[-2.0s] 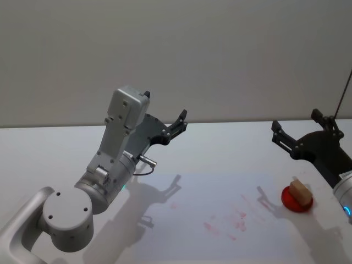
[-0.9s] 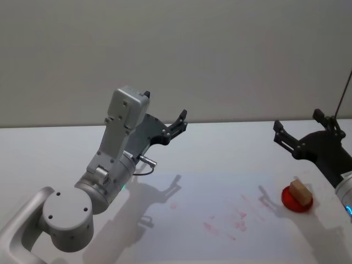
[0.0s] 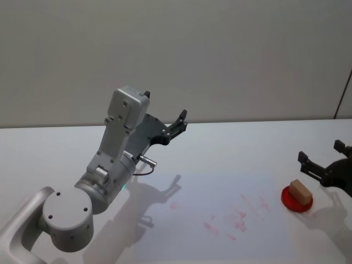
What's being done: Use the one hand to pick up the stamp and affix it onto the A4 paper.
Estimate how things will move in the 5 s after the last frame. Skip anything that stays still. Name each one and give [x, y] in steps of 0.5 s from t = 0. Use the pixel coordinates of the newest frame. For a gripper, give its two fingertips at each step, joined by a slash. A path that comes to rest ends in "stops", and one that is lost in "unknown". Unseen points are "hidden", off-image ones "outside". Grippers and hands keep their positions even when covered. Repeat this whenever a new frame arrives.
robot's right gripper: [300, 157]/[334, 145] [302, 175]/[334, 162] [299, 181]/[329, 167] [295, 188]/[324, 173] [292, 194]/[321, 179] [288, 198]/[318, 183] [285, 200]/[315, 186] [288, 197]/[307, 188] [294, 195]/[301, 192] [295, 197]/[302, 193] [299, 199]/[306, 196]

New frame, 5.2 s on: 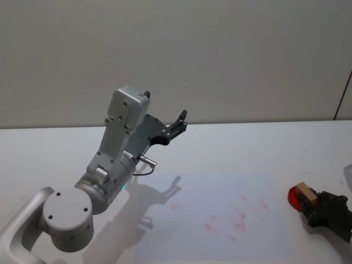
wooden stamp: [306, 195] [302, 180] [281, 161] [254, 173] [244, 184] [241, 190] [240, 193] [241, 192] [239, 178] [255, 168] [285, 165]
robot's right gripper: [300, 199]/[307, 196] [296, 184]/[303, 181] [277, 164]/[284, 161] [248, 176]/[255, 173] [238, 188]/[245, 184] [235, 193]/[241, 190] [236, 196]/[242, 193] [237, 197]/[243, 193] [233, 185]/[240, 181] [243, 162]/[250, 158] [279, 158]/[286, 155]

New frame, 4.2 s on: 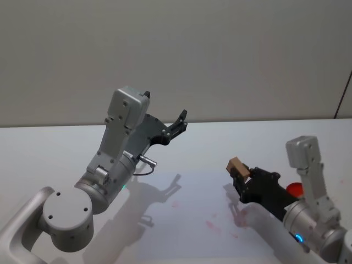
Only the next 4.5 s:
wooden stamp: [238, 169] [267, 166] [297, 163] [315, 170] [318, 180] [313, 184] [307, 186] [301, 189] stops
robot's right gripper: [233, 173]/[240, 170] [255, 159]/[262, 155] [293, 161]/[300, 158] [311, 173]/[318, 170] [315, 184]/[322, 180] [308, 188]/[315, 184] [302, 189]/[308, 185] [296, 191]/[303, 188] [296, 193]/[303, 188] [288, 190]/[309, 178]

